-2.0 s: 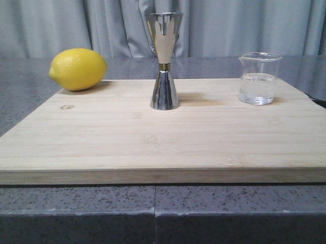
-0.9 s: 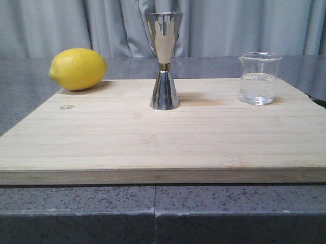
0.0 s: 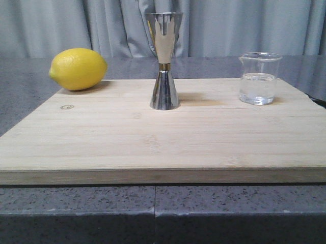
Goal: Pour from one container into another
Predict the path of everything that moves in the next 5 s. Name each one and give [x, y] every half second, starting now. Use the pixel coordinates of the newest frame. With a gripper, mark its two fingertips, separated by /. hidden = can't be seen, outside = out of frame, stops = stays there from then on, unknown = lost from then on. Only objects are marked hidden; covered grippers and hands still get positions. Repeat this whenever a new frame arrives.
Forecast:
robot's left gripper: outside outside outside outside outside outside outside [97, 29]/[108, 29] [148, 66]/[160, 71] [169, 67]/[180, 70] [172, 72]/[181, 75]

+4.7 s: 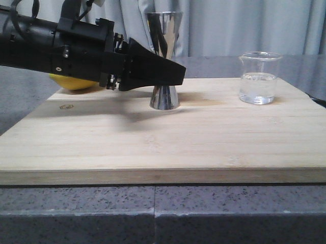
robot's left gripper: [171, 74]/[181, 76] [173, 66]/[183, 68] [179, 67]/[189, 69] [180, 68]/[187, 70] stops
robot's right gripper: outside outside outside outside outside outside outside outside [298, 13]/outside [268, 68]/[315, 65] [238, 87]/[280, 80]

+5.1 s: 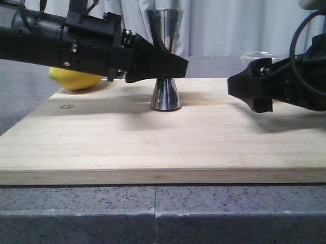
small clear glass beaker: [259, 78] [259, 78] [260, 71] [260, 63] [255, 49] [230, 19] [213, 7] [205, 3] [201, 0] [199, 1] [198, 0]
robot's right gripper: [233, 88]/[274, 81] [222, 89]/[259, 83] [229, 92]/[251, 88] [231, 91]/[252, 86] [225, 64]/[247, 58] [210, 34]/[230, 25] [194, 30]/[212, 18] [190, 32]/[205, 16] [186, 29]/[199, 9] [191, 29]/[201, 8] [190, 21]/outside

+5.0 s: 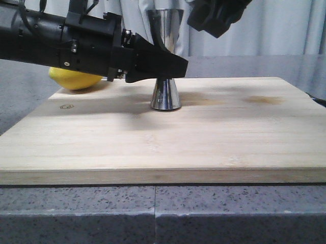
robot's right gripper: [190, 21]/outside [188, 18]/outside [191, 15]/outside [192, 12]/outside [191, 16]/outside [190, 12]/outside [190, 10]/outside [190, 7]/outside [190, 5]/outside [186, 5]/outside outside

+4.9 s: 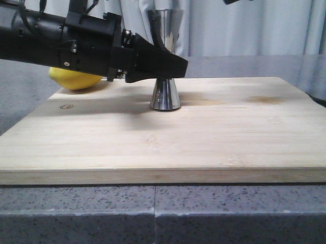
small clear glass beaker: hidden hidden [279, 35] [277, 48] [275, 61] [274, 75] stops
robot's right gripper: outside [261, 34]/[281, 28] [248, 55]/[265, 48] [241, 77]/[257, 71] [243, 88]/[259, 81] [242, 90]/[261, 82] [247, 50]/[278, 42] outside outside stops

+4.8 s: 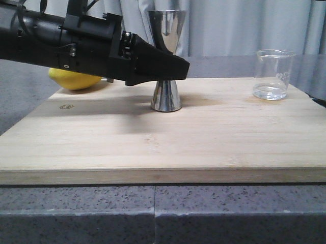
robot's left gripper: [183, 68]/[186, 70] [182, 69]/[185, 71] [179, 67]/[187, 74] [171, 66]/[181, 72] [125, 52]/[131, 56] outside outside outside outside outside outside

